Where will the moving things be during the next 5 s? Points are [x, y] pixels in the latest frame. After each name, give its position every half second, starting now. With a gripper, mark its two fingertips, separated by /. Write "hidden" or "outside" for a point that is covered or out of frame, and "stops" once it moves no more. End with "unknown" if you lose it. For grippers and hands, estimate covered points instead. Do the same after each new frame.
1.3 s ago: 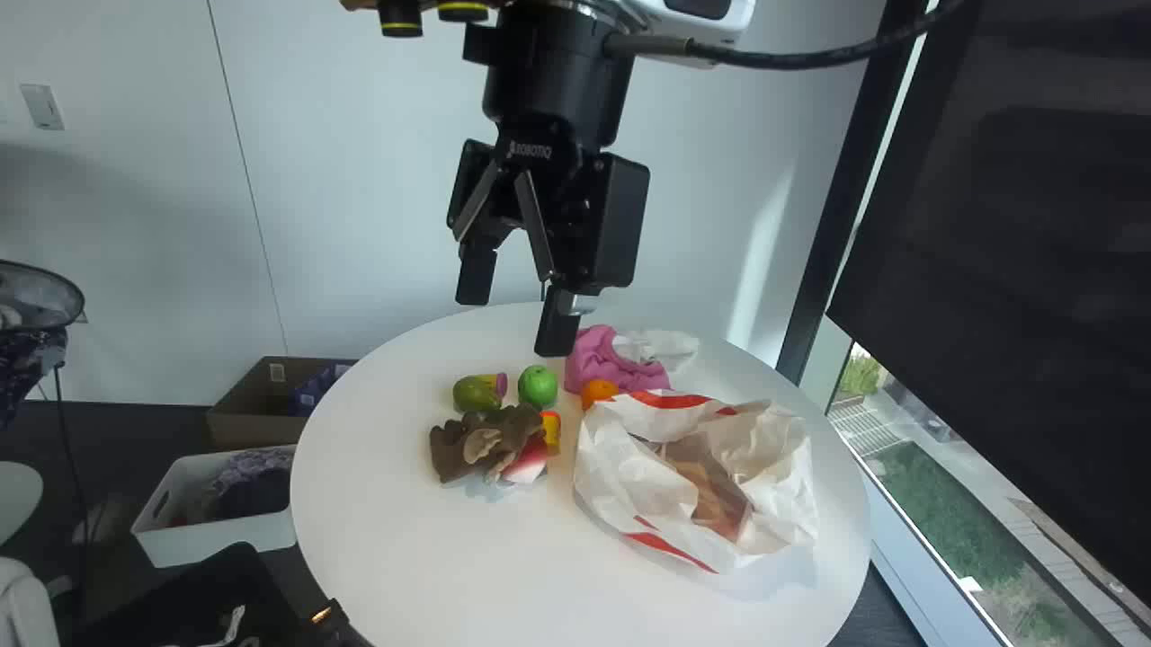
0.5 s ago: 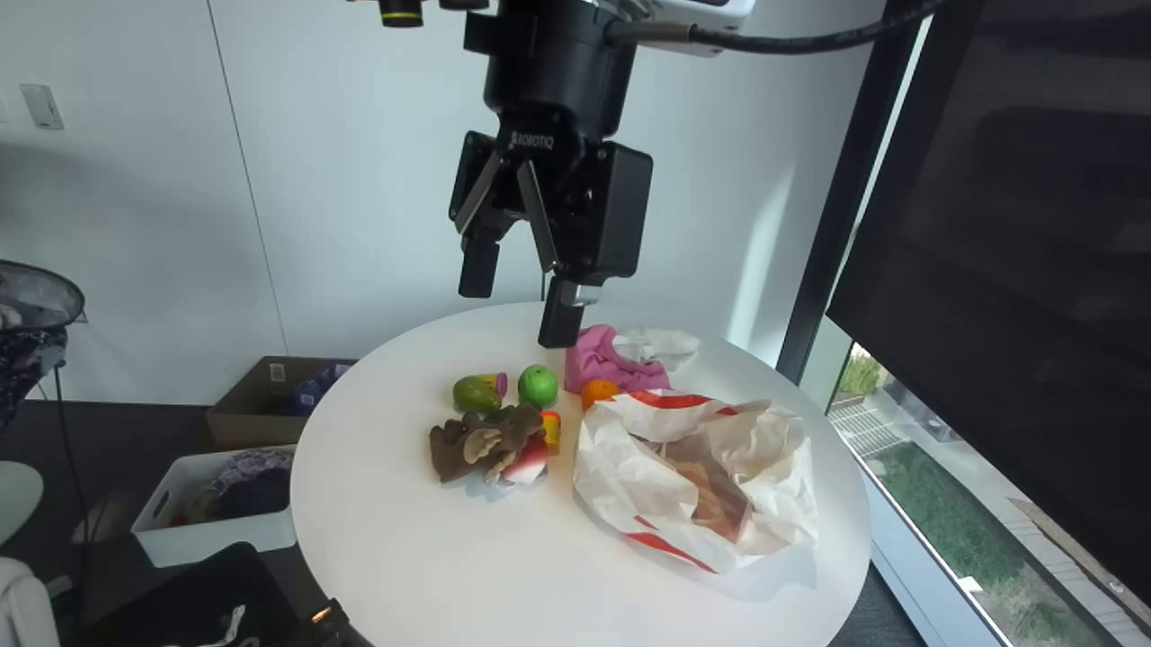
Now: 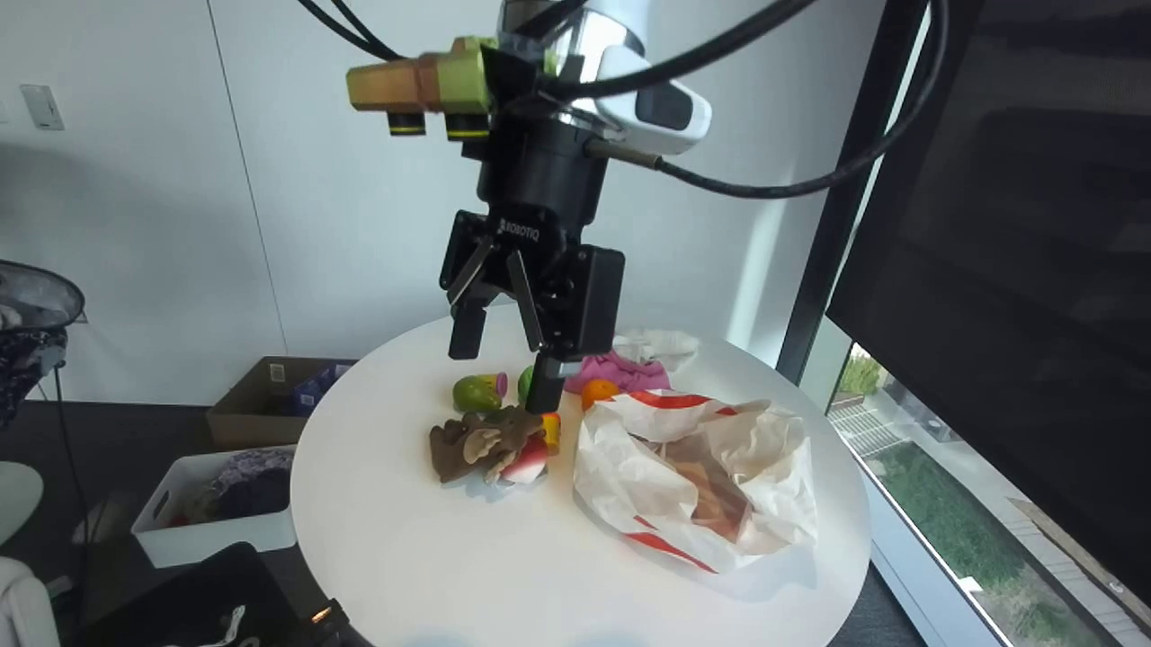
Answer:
brown plush toy: [484, 444] [484, 444] [484, 444] [484, 444] [481, 443] [472, 442] [465, 440] [464, 440] [464, 440] [486, 436] [567, 370]
small yellow tub with orange lid: [549, 430] [549, 430] [549, 430] [549, 430] [548, 430] [547, 430] [547, 430] [547, 430] [547, 430] hidden [574, 428]
gripper: [546, 408]/[471, 361] [480, 471]/[412, 445] [532, 460]/[476, 441] [550, 435]/[510, 404] [526, 430]/[489, 398] [498, 443]/[454, 416] [498, 446]/[449, 426] [507, 438]/[458, 425] [502, 450]/[481, 447] [515, 442]/[509, 440] [590, 360]/[584, 358]

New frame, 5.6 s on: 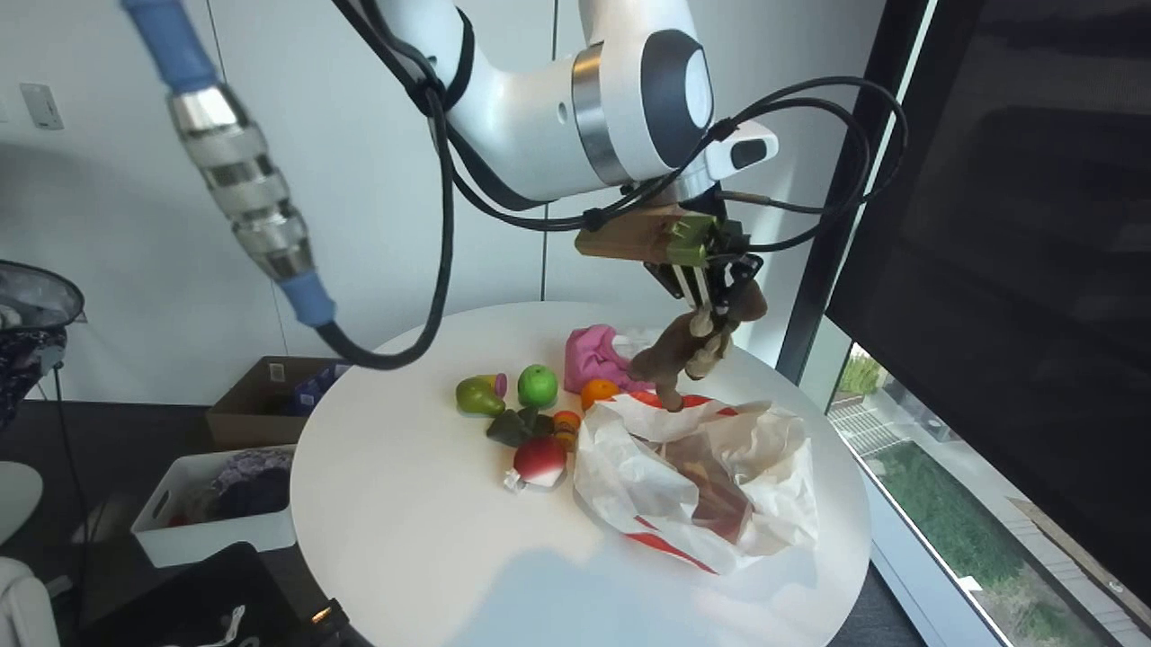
brown plush toy: [698, 341] [705, 398] [734, 427] [723, 454] [704, 453] [695, 416] [703, 439] [700, 461] [699, 478] [699, 475] [694, 464]
gripper: [720, 324]/[712, 322] [719, 379]/[710, 379] [766, 394]/[758, 395] [751, 428]/[743, 429] [727, 422]/[719, 423] [718, 376]/[712, 379] [730, 395]/[724, 399] [715, 443]/[709, 446] [702, 461]/[696, 464] [716, 451]/[693, 463] [728, 392]/[674, 414]

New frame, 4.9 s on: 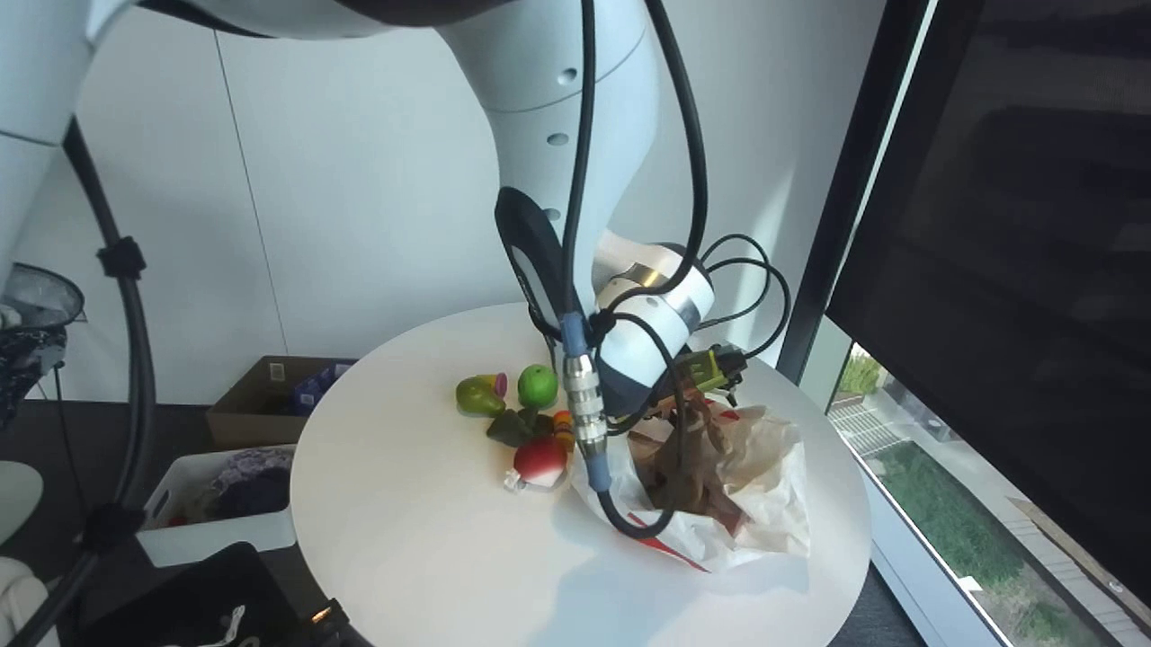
gripper: [728, 402]/[678, 423] [717, 369]/[660, 388] [620, 409]/[563, 409] [562, 415]/[508, 408] [538, 402]/[484, 399] [532, 408]/[479, 405] [526, 403]/[477, 401] [535, 372]/[490, 372] [547, 383]/[503, 386] [553, 383]/[510, 388] [560, 377]/[524, 382]

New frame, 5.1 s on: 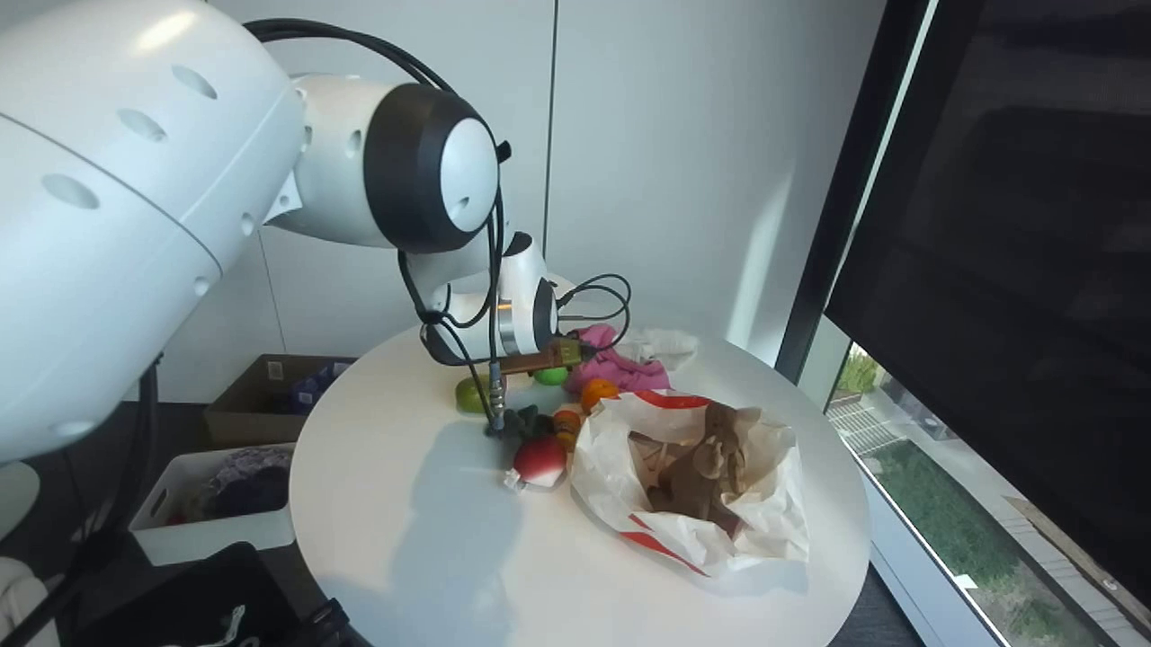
green apple: [550, 367] [629, 308] [683, 372] [695, 436] [683, 448] stops
gripper: [566, 369]/[530, 374] [652, 297]/[615, 312] [704, 367]/[664, 384] [726, 439]/[683, 454] [711, 453]/[669, 460] [704, 460]/[661, 460] [681, 383]/[635, 391] [621, 377]/[575, 372] [609, 397]/[563, 394] [610, 399]/[565, 402] [615, 400]/[571, 408]

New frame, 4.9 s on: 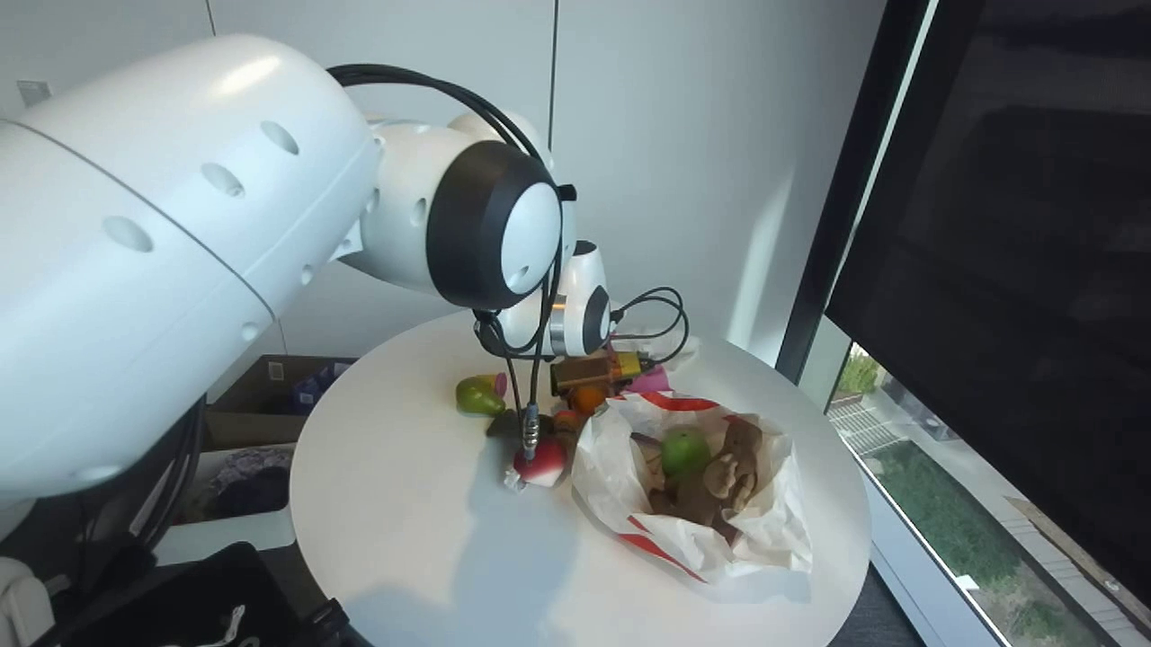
orange fruit: [590, 395] [590, 395] [624, 370] [661, 343] [661, 413] [667, 463] [661, 470] [656, 464] [656, 454] stops
gripper: [615, 399]/[571, 407] [612, 400]/[577, 407] [648, 356]/[613, 368] [692, 344]/[648, 358] [686, 424]/[635, 434] [698, 478]/[648, 488] [694, 473]/[647, 485] [672, 469]/[628, 477] [686, 439]/[634, 448] [683, 369]/[631, 378] [600, 357]/[549, 352]

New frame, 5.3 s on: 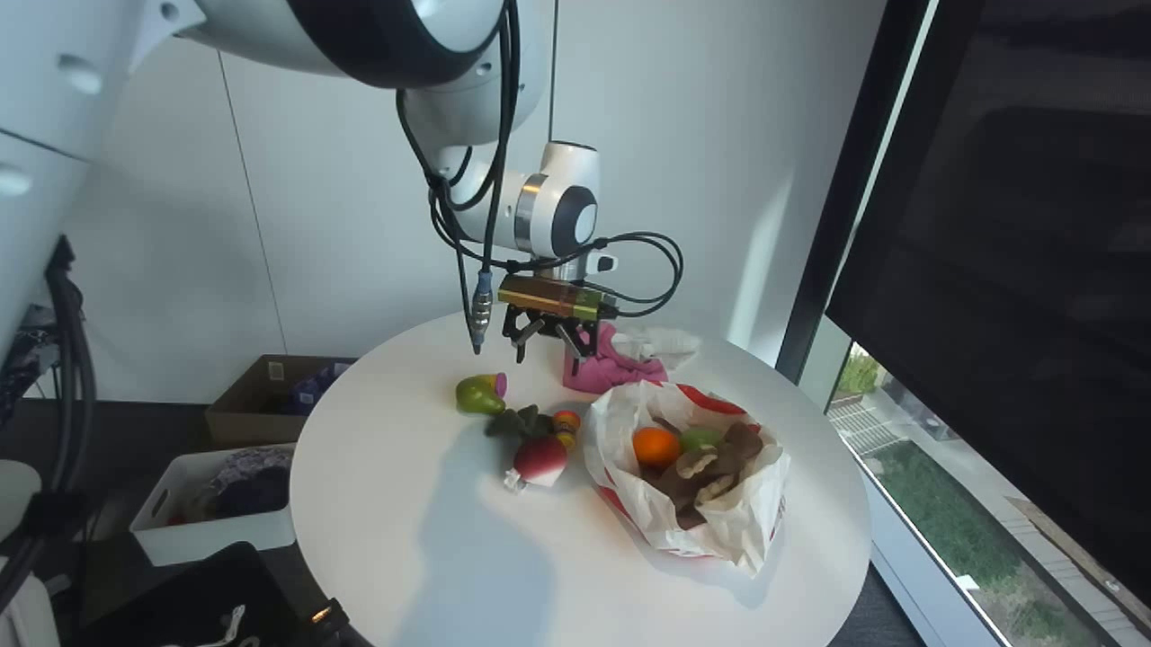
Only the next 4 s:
small yellow tub with orange lid: [565, 430] [565, 430] [565, 430] [565, 430] [564, 429] [581, 394] [609, 379] [634, 399] [659, 420]
gripper: [573, 373]/[523, 363] [548, 395]/[499, 384] [568, 426]/[521, 414] [583, 437]/[538, 424] [572, 439]/[551, 433] [588, 408]/[568, 401] [663, 363]/[641, 358] [707, 426]/[683, 424] [681, 418]/[658, 419]

